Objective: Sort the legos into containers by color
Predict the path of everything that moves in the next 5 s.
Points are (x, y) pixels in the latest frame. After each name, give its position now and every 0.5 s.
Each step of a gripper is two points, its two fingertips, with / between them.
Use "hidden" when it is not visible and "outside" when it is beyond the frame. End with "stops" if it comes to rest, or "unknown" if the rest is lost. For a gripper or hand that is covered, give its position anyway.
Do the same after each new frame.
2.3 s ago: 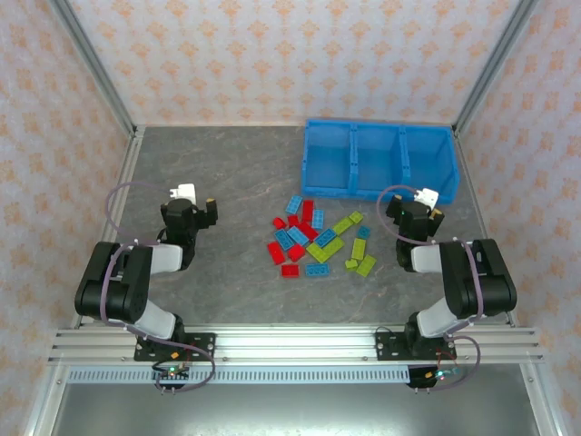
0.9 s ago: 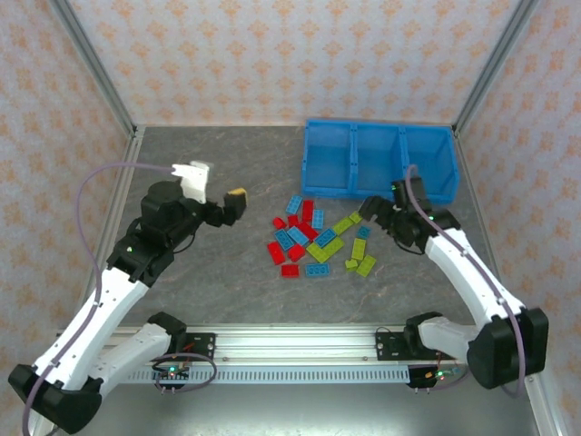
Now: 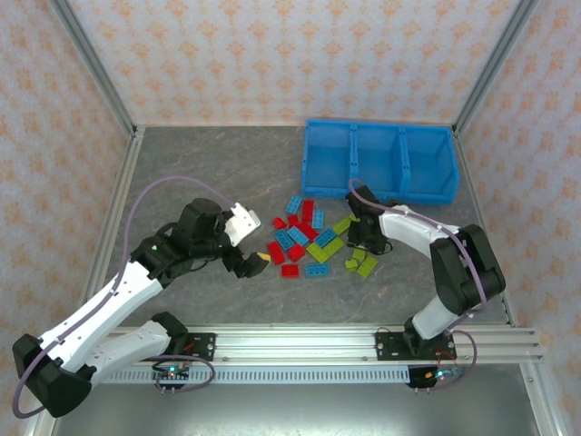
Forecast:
long green brick: (360, 250) (383, 224) (406, 198) (425, 177) (428, 179) (430, 180) (430, 180) hidden hidden (430, 180) (430, 180)
small blue brick: hidden hidden hidden (363, 233) (363, 233) (365, 233) (368, 233) hidden hidden (371, 165) (371, 165)
robot's left gripper: (249, 227)/(268, 257) (249, 227)/(268, 257) (248, 227)/(267, 256) (243, 223)/(264, 251) (243, 216)/(270, 237) (250, 225)/(272, 250) (251, 225)/(272, 250) (245, 221)/(268, 246) (232, 218)/(259, 242) (238, 217)/(268, 220) (265, 226)/(284, 221)
robot's right gripper: (356, 244)/(367, 246) (365, 223)/(374, 226) (423, 156)/(432, 162) (424, 153)/(442, 167) (375, 216)/(397, 229) (357, 224)/(378, 234) (367, 229)/(374, 232) (382, 162)/(389, 166) (370, 158)/(385, 167) (344, 187)/(364, 195) (335, 233)/(358, 240)

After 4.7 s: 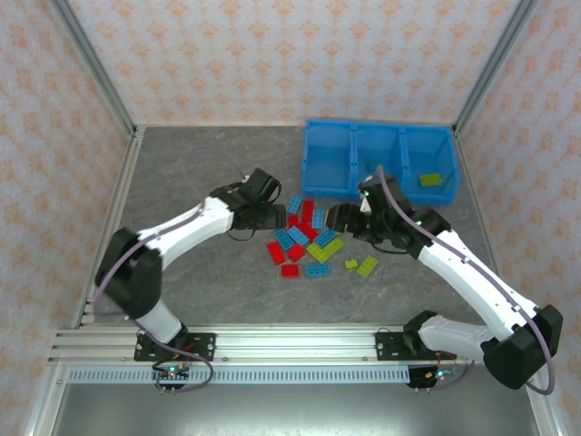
small red brick: hidden hidden (279, 223) hidden (328, 177) hidden (313, 174) stops
robot's left gripper: (252, 220)/(278, 219) (269, 224)/(284, 219) (274, 220)/(281, 217) (320, 156)/(328, 156) (322, 152)/(336, 155) (287, 167)/(304, 177) (252, 207)/(273, 236) (254, 208)/(274, 239) (257, 211)/(278, 246) (261, 212)/(280, 248) (266, 197)/(297, 213)
robot's right gripper: (331, 219)/(352, 226) (336, 233)/(359, 240) (338, 231)/(361, 239) (352, 220)/(375, 231) (366, 224)/(390, 237) (355, 221)/(379, 234) (347, 215)/(364, 223) (365, 229)/(372, 234) (430, 172)/(436, 178) (430, 164)/(441, 177) (409, 177)/(425, 195)

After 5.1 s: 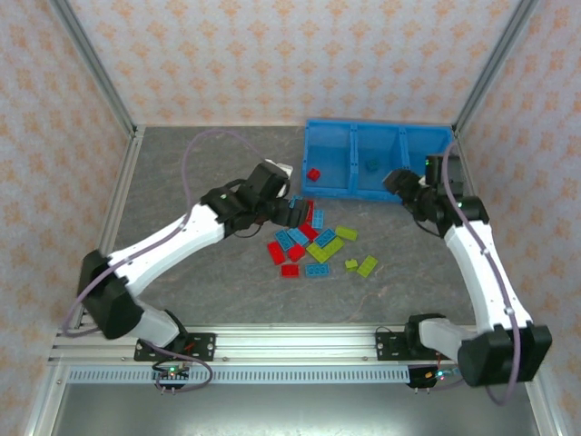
small blue brick: (371, 165) (371, 165) (371, 165) (371, 165) (371, 165) hidden hidden (379, 151) stops
long blue brick: (293, 204) hidden hidden hidden (329, 169) (379, 167) (376, 167) (374, 167) (374, 167) (374, 167) hidden
robot's left gripper: (269, 199)/(301, 209) (279, 204)/(297, 206) (283, 205)/(298, 206) (282, 213)/(290, 214) (339, 177)/(347, 180) (365, 174)/(374, 178) (356, 163)/(374, 169) (293, 168)/(314, 181) (257, 211)/(280, 244) (255, 215)/(275, 249) (248, 210)/(271, 242)
robot's right gripper: (391, 182)/(409, 199) (349, 224)/(372, 234) (353, 224)/(375, 235) (354, 223)/(377, 234) (366, 208)/(388, 223) (387, 205)/(407, 221) (385, 212)/(405, 228) (368, 234)/(389, 248) (360, 259)/(378, 270) (369, 255)/(377, 260) (334, 162)/(342, 165)

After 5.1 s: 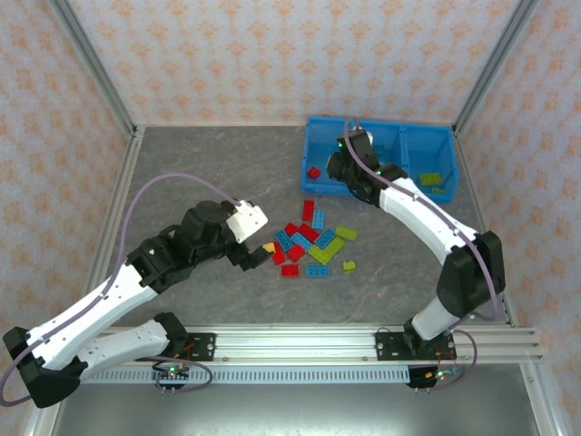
small green brick: (349, 266) (349, 266) (349, 266) (349, 266) hidden hidden hidden (417, 168) stops
robot's left gripper: (248, 210)/(270, 243) (248, 211)/(271, 243) (247, 210)/(270, 242) (247, 211)/(269, 242) (250, 213)/(271, 244) (250, 213)/(271, 244) (248, 213)/(270, 244) (247, 212)/(269, 243) (243, 201)/(273, 223) (258, 247)/(279, 246) (266, 257)/(282, 256)
robot's right gripper: (336, 162)/(344, 164) (441, 154)/(447, 159) (421, 161)/(438, 177) (345, 241)/(368, 249) (340, 264)/(356, 268) (352, 255)/(361, 258) (421, 185)/(427, 193) (423, 155)/(434, 169) (410, 172)/(426, 190) (340, 225)/(368, 238) (339, 230)/(369, 242)

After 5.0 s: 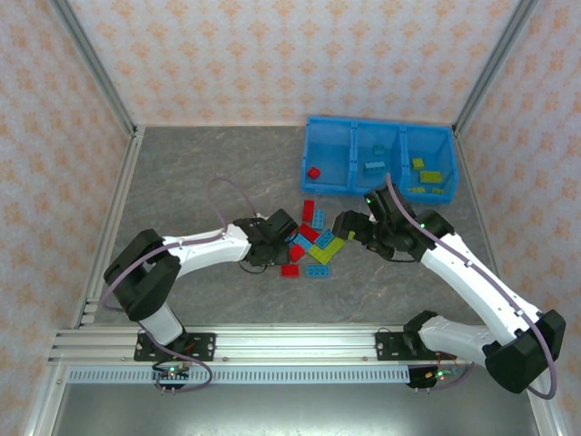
long blue brick: (317, 271) (317, 271) (317, 271) (317, 271) (317, 271) (317, 271) (317, 271) hidden hidden (370, 177) (369, 178)
robot's left gripper: (266, 257)/(282, 256) (267, 258)/(286, 256) (272, 257)/(277, 257) (315, 174)/(322, 175) (324, 147)/(336, 149) (288, 171)/(302, 177) (222, 208)/(250, 235) (229, 219)/(254, 250) stops
robot's right gripper: (339, 230)/(369, 242) (339, 229)/(370, 242) (323, 237)/(352, 247) (332, 223)/(360, 236) (350, 226)/(377, 242) (331, 239)/(359, 252) (301, 268)/(331, 271) (310, 268)/(327, 270) (351, 213)/(368, 221) (370, 156)/(387, 168) (369, 170)/(393, 185)

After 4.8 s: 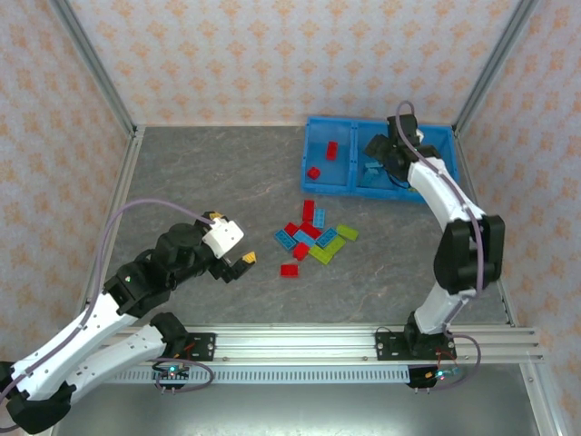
long green brick: (320, 254) (320, 254) hidden hidden hidden hidden hidden (413, 156) stops
robot's left gripper: (227, 221)/(252, 252) (231, 223)/(255, 253) (233, 224)/(257, 255) (234, 224)/(257, 255) (236, 225)/(258, 257) (240, 230)/(260, 264) (237, 228)/(258, 261) (234, 217)/(262, 240) (271, 256)/(297, 262) (279, 269)/(299, 271) (297, 249)/(310, 251)
robot's right gripper: (374, 150)/(396, 166) (325, 236)/(351, 237) (315, 262)/(336, 256) (307, 266)/(321, 262) (321, 257)/(330, 255) (398, 185)/(405, 189) (415, 146)/(430, 159) (383, 183)/(402, 197) (349, 234)/(371, 246) (349, 237)/(371, 251) (348, 232)/(369, 246)

